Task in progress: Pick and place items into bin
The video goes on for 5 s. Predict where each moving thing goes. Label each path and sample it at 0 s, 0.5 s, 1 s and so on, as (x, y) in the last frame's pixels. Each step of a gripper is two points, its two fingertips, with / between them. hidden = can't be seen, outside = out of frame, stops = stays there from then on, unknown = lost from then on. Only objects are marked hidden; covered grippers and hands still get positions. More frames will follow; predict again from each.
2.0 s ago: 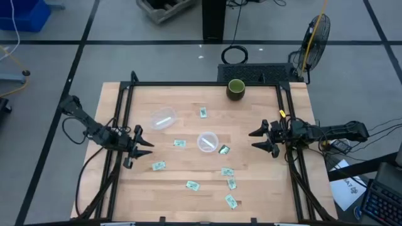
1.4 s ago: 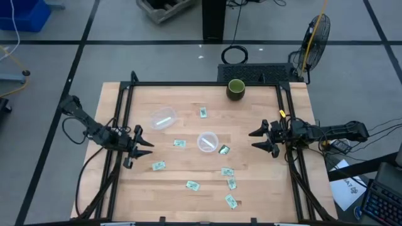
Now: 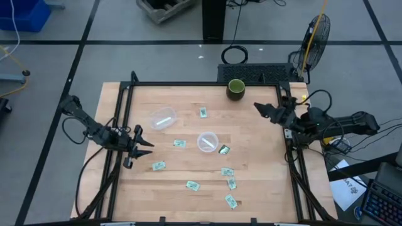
dark green sachet: (224, 149) (224, 149) (224, 149) (224, 149) (224, 149) (224, 149) (224, 149) hidden hidden (216, 146) (208, 143)
robot's right gripper: (261, 104)/(254, 103) (240, 114)/(234, 112) (234, 142)/(237, 137) (225, 149)/(229, 141) (224, 151)/(228, 143) (224, 152)/(227, 143) (222, 153)/(226, 145) (224, 151)/(226, 146) (223, 152)/(224, 150) (212, 147)/(213, 145) (210, 144)/(212, 138)

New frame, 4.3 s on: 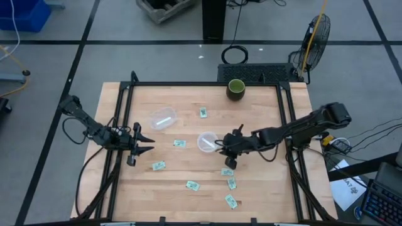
dark green sachet: (220, 149) (209, 142) (207, 146) stops
robot's left gripper: (155, 142)/(154, 148) (155, 142)/(154, 148) (154, 142)/(154, 147) (131, 127)/(126, 131) (136, 111)/(132, 113) (161, 114)/(164, 118) (177, 129)/(181, 133) (177, 137)/(180, 143) (178, 140)/(182, 145) (179, 141)/(183, 146) (182, 142)/(183, 145)
robot's right gripper: (219, 152)/(220, 150) (211, 145)/(212, 141) (211, 148)/(213, 140) (214, 145)/(217, 138) (216, 140)/(219, 134) (219, 140)/(223, 134) (221, 138)/(224, 133) (223, 137)/(227, 131) (225, 139)/(229, 134) stops

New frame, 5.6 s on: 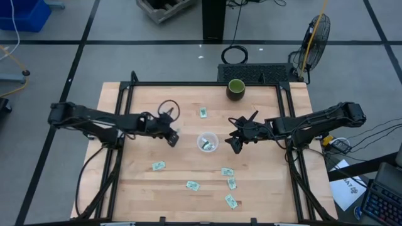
light green sachet: (227, 171) (227, 171) (227, 171) (227, 171) (227, 171) (227, 171) (222, 167) (214, 162) (209, 159) stops
robot's left gripper: (176, 132)/(176, 132) (153, 120)/(156, 121) (161, 118)/(167, 120) (167, 116)/(172, 118) (167, 118)/(173, 120) stops
robot's right gripper: (225, 140)/(229, 135) (225, 138)/(229, 133) (228, 148)/(230, 141) (231, 174)/(230, 164) (226, 177)/(226, 166) (226, 174)/(226, 167) (224, 168)/(224, 165) (212, 152)/(212, 149) (214, 166)/(214, 162) (212, 170)/(210, 161) (208, 166)/(208, 157)

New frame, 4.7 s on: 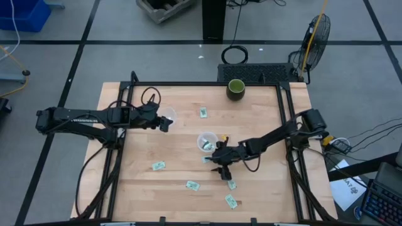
light green sachet: (209, 159) (209, 159) (209, 159) (207, 158) (206, 159) (206, 142) stops
robot's left gripper: (168, 119)/(173, 121) (168, 119)/(173, 120) (168, 118)/(173, 120) (168, 118)/(173, 120) (168, 118)/(173, 120) (168, 118)/(173, 120) (170, 130)/(174, 132) (159, 155)/(162, 159) (154, 165)/(159, 171) (160, 169)/(164, 175) (158, 165)/(162, 171)
robot's right gripper: (211, 170)/(210, 161) (208, 164)/(208, 154) (211, 163)/(211, 155) (211, 161)/(211, 159) (208, 162)/(207, 162) (209, 144)/(209, 143) (207, 145)/(209, 138) (206, 145)/(208, 138) (206, 145)/(208, 138) stops

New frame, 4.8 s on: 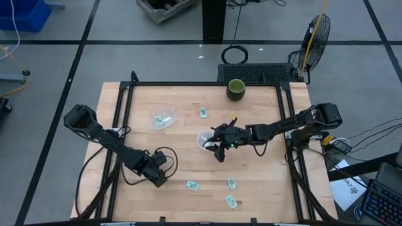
light green sachet: hidden hidden hidden hidden hidden (166, 159) (165, 141) (160, 121) hidden (158, 125) (158, 125)
robot's left gripper: (157, 167)/(162, 173) (156, 162)/(160, 168) (157, 161)/(161, 167) (161, 162)/(161, 163) (161, 162)/(162, 164) (162, 161)/(162, 161) (167, 142)/(167, 142) (155, 117)/(155, 117) (159, 115)/(162, 116) (176, 113)/(179, 114) (177, 113)/(180, 115)
robot's right gripper: (206, 148)/(208, 141) (206, 147)/(208, 141) (206, 147)/(208, 141) (206, 147)/(208, 141) (206, 147)/(208, 141) (206, 147)/(208, 141) (206, 147)/(208, 141) (206, 146)/(208, 140) (206, 146)/(207, 141) (232, 181)/(229, 175) (233, 183)/(231, 173)

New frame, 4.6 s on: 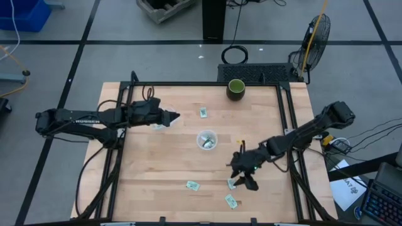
light green sachet: (232, 183) (232, 183) (232, 183) (230, 181) (224, 171) (217, 160) (211, 150) (208, 142) stops
robot's left gripper: (177, 113)/(180, 114) (177, 113)/(180, 115) (177, 115)/(180, 117) (177, 115)/(180, 117) (177, 115)/(180, 117) (177, 115)/(180, 117) (177, 115)/(180, 116) (177, 114)/(180, 115) (178, 111)/(181, 112) (195, 107)/(199, 110) (199, 101)/(204, 106)
robot's right gripper: (234, 185)/(231, 178) (234, 186)/(231, 176) (230, 185)/(227, 176) (232, 183)/(230, 176) (230, 179)/(230, 177) (223, 165)/(223, 165) (210, 140)/(210, 140) (207, 139)/(207, 138) (206, 140)/(207, 133) (214, 125)/(215, 118) (217, 125)/(218, 119)

